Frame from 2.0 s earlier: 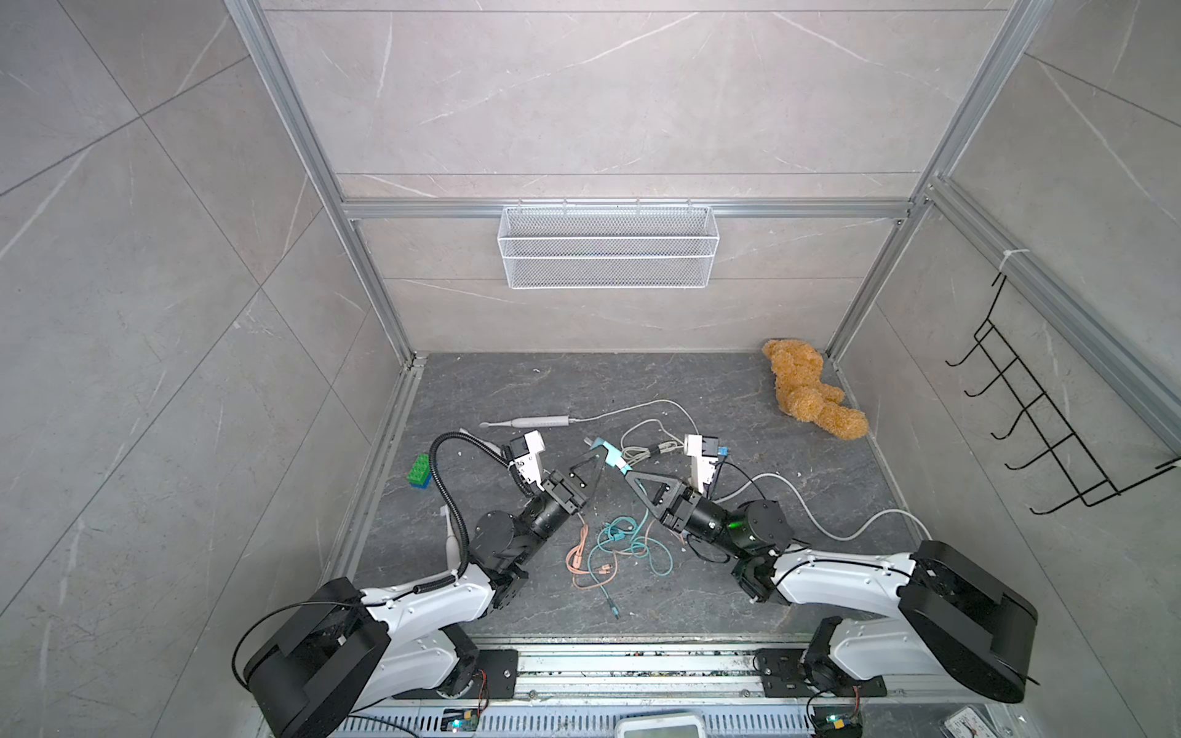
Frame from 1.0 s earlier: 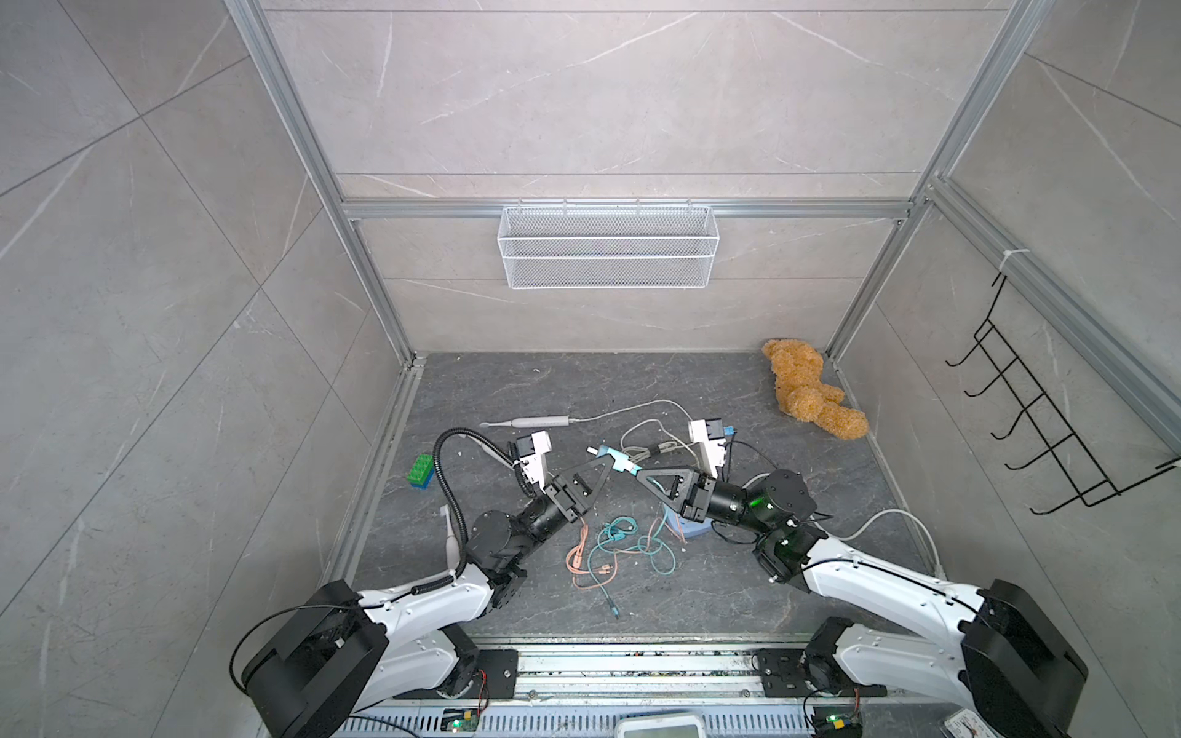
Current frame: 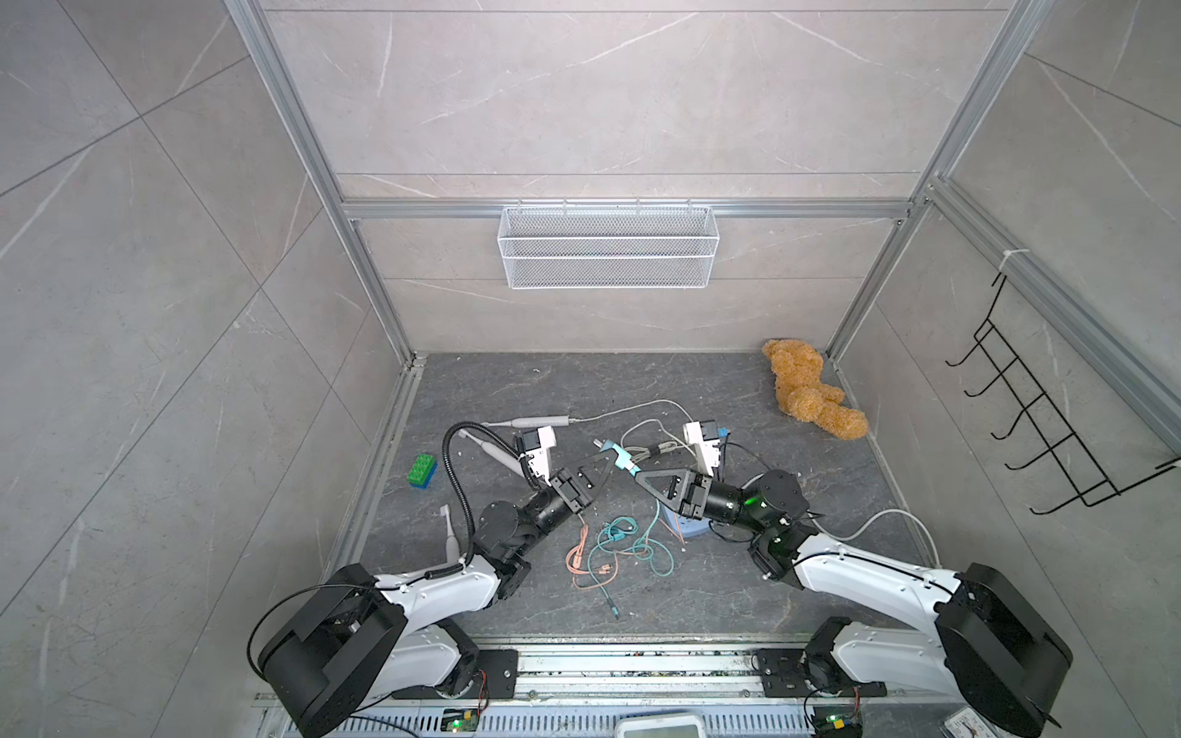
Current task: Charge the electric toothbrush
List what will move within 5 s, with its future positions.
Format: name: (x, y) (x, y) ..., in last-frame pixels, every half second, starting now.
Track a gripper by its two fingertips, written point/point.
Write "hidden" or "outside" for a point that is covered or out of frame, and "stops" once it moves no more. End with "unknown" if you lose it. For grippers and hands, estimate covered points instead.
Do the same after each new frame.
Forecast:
teal USB charger plug: (622, 456) (626, 460) (629, 463) (628, 465) (624, 463) (596, 452) (598, 461) (606, 476) (601, 492) (596, 507) (594, 511)
robot's left gripper: (618, 457)/(618, 456) (631, 457)/(630, 455) (626, 462)/(626, 460) (626, 468)/(626, 467) (627, 469)/(627, 467) (588, 455)/(588, 450) (601, 464)/(600, 448) (604, 482)/(605, 465) (596, 500)/(602, 481) (592, 515)/(599, 496) (590, 521)/(599, 501)
robot's right gripper: (634, 477)/(634, 477) (640, 482)/(640, 481) (639, 484)/(639, 484) (642, 488)/(642, 487) (644, 487)/(644, 487) (647, 493)/(647, 493) (661, 486)/(662, 484) (649, 517)/(651, 515) (632, 509)/(635, 506) (621, 515)/(623, 511) (619, 521)/(621, 517)

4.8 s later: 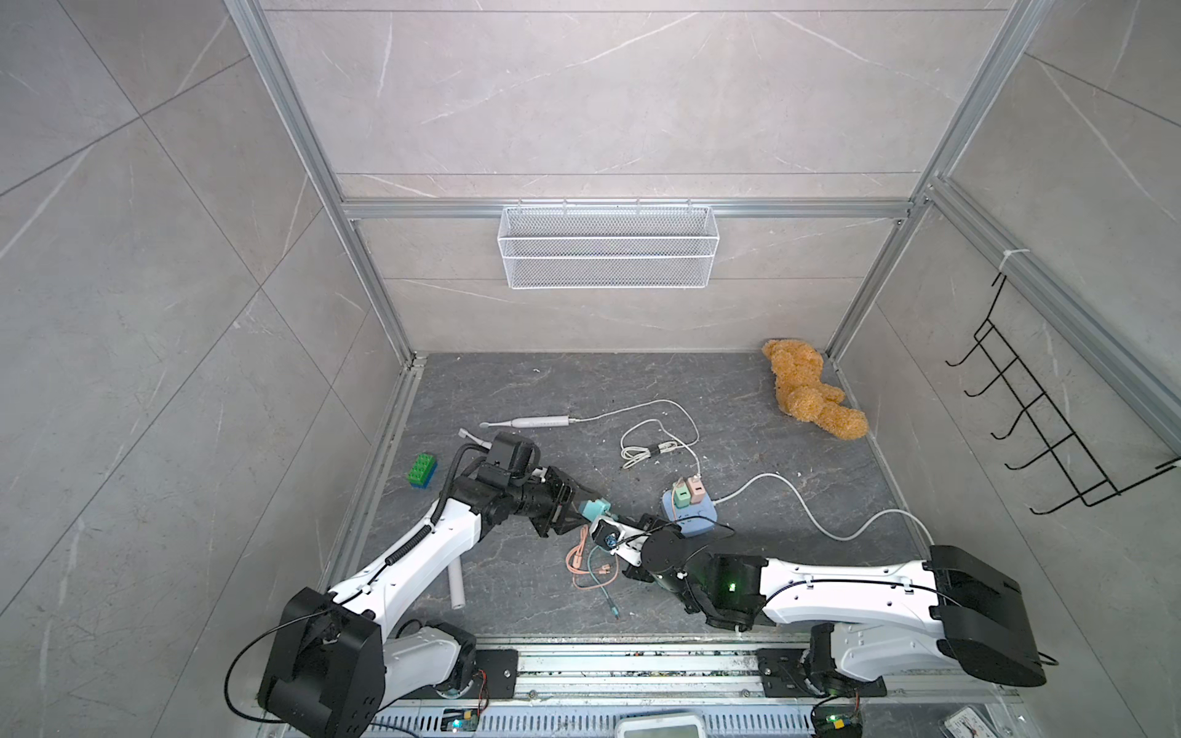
teal USB charger plug: (594, 511) (593, 512) (592, 512) (592, 509) (592, 507) (592, 505) (592, 500) (592, 496) (592, 500) (589, 492) (586, 468)
robot's left gripper: (591, 517)/(599, 498) (590, 521)/(598, 502) (589, 520)/(597, 500) (589, 517)/(598, 499) (590, 513)/(598, 495) (590, 513)/(599, 495) (591, 511)/(600, 493) (592, 504)/(600, 485) (591, 508)/(599, 490) (576, 483)/(583, 469) (584, 467)/(584, 460)

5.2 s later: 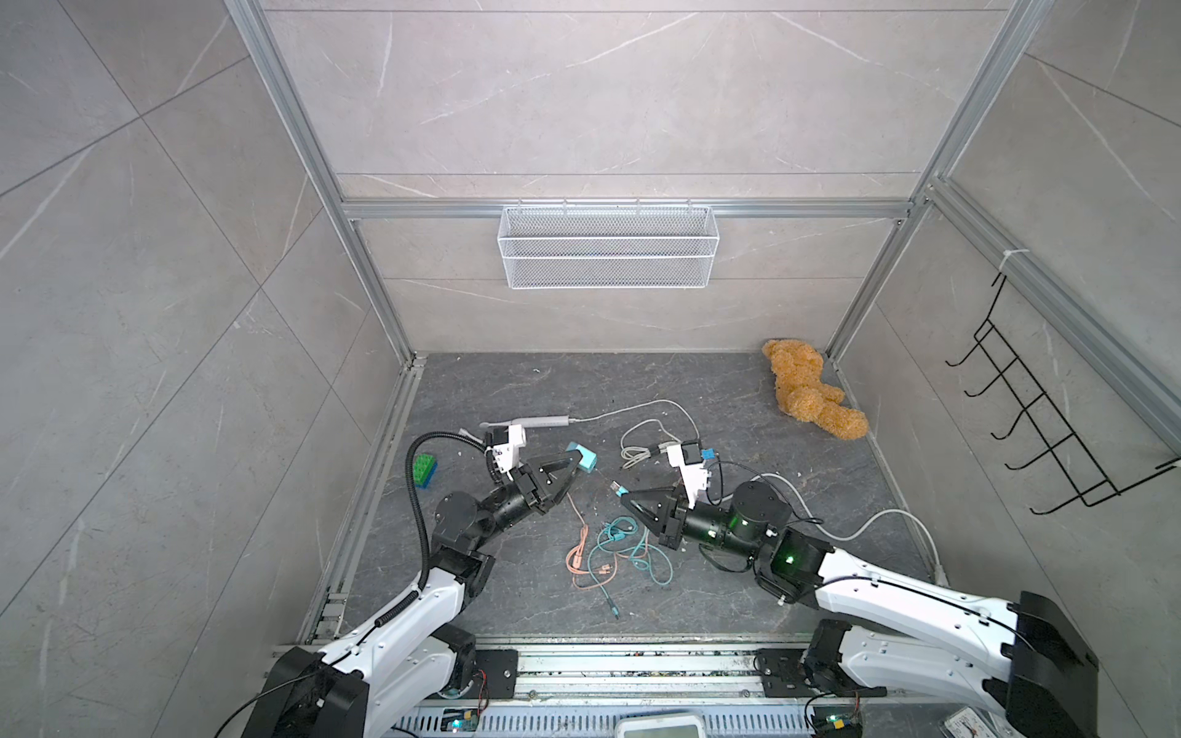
teal USB charger plug: (585, 458) (584, 455) (585, 454) (592, 456) (602, 459) (600, 470) (597, 471) (595, 466) (597, 466) (660, 462) hidden
robot's left gripper: (582, 460)/(579, 454) (584, 458)/(579, 453) (584, 458)/(579, 453) (593, 461)/(589, 459) (601, 460)/(599, 458) (594, 474)/(594, 465) (594, 479)/(593, 468) (592, 473)/(590, 462) (595, 471)/(592, 460) (575, 476)/(591, 455) (522, 495)/(562, 475)
robot's right gripper: (622, 498)/(623, 497) (609, 479)/(609, 479) (604, 474)/(604, 474) (609, 469)/(609, 469) (611, 473)/(614, 471) (602, 512)/(620, 488) (590, 489)/(608, 469) (589, 478)/(598, 468) (589, 475)/(599, 464) (648, 472)/(659, 464) (709, 526)/(722, 522)

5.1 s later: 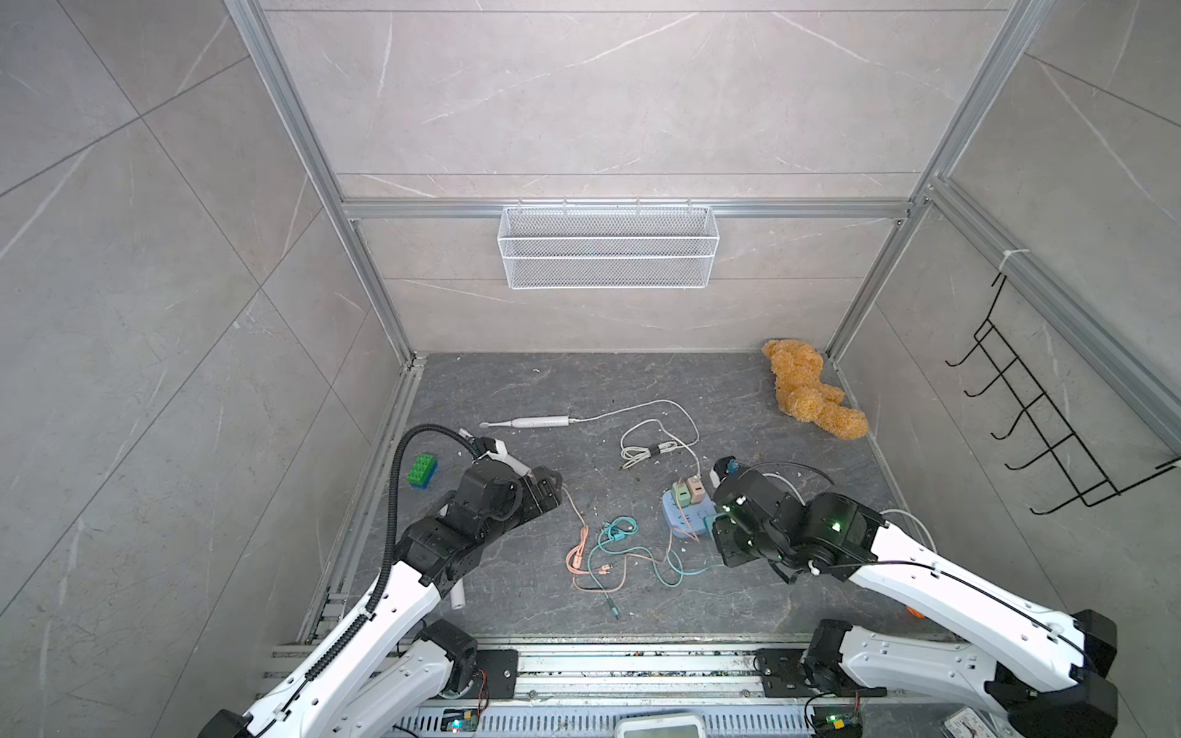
robot's left gripper: (518, 497)/(559, 476) (515, 503)/(556, 485) (513, 506)/(555, 487) (512, 507)/(554, 489) (512, 507)/(554, 489) (512, 508)/(554, 489) (503, 511)/(545, 491) (451, 527)/(489, 491) (439, 570)/(467, 523) (434, 581)/(461, 533) (423, 583)/(449, 536)
robot's right gripper: (716, 533)/(729, 529) (694, 530)/(705, 526) (690, 521)/(701, 517) (691, 517)/(702, 512) (690, 515)/(701, 511) (691, 509)/(704, 504) (687, 482)/(713, 472) (616, 544)/(633, 522) (609, 611)/(622, 590) (612, 620)/(624, 599) (596, 603)/(610, 582)

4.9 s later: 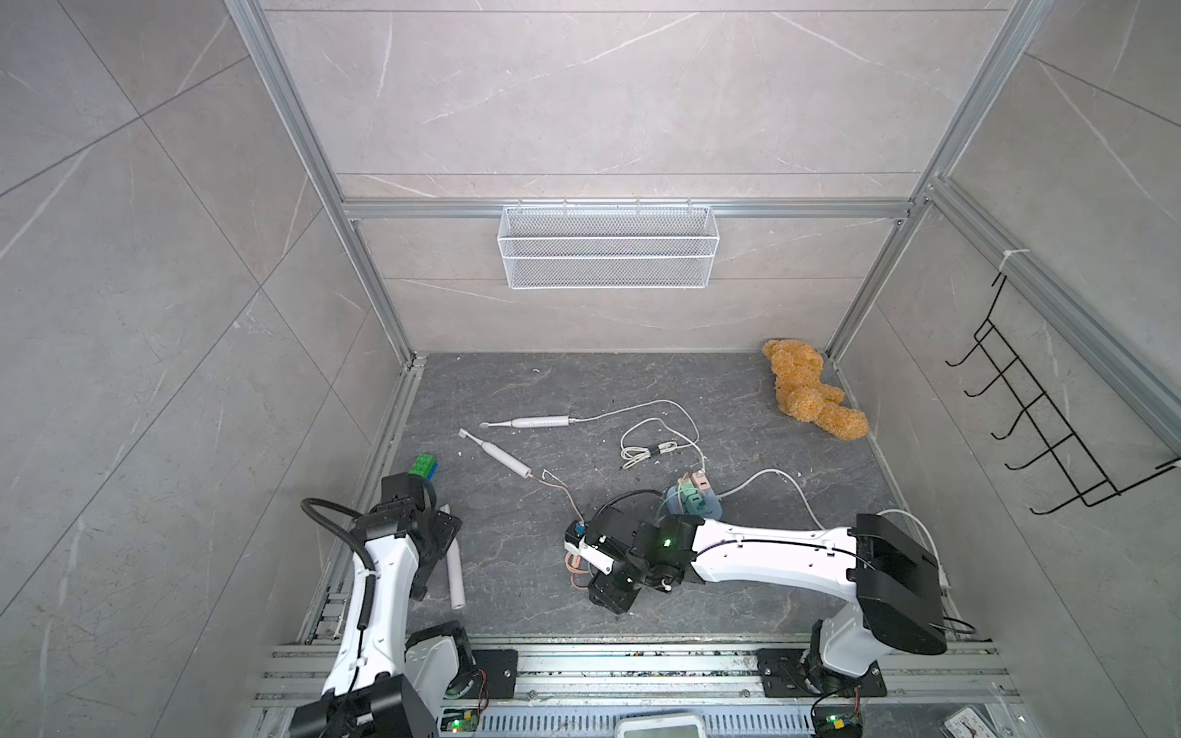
white electric toothbrush: (454, 563) (454, 563) (454, 563) (456, 562) (457, 561) (463, 553) (470, 546) (476, 539) (482, 533) stops
robot's left gripper: (420, 584)/(446, 535) (452, 580)/(482, 544) (455, 599)/(481, 572) (436, 590)/(467, 564) (451, 583)/(472, 567) (469, 573)/(478, 565) (490, 556)/(499, 549) (496, 551)/(504, 543) (495, 541)/(503, 534) stops
robot's right gripper: (593, 600)/(606, 579) (600, 592)/(614, 571) (602, 592)/(616, 571) (604, 593)/(619, 572) (605, 595)/(620, 574) (595, 580)/(609, 560) (593, 584)/(607, 567) (601, 587)/(612, 574) (603, 595)/(609, 587) (609, 572)/(610, 571) (579, 503)/(580, 503)

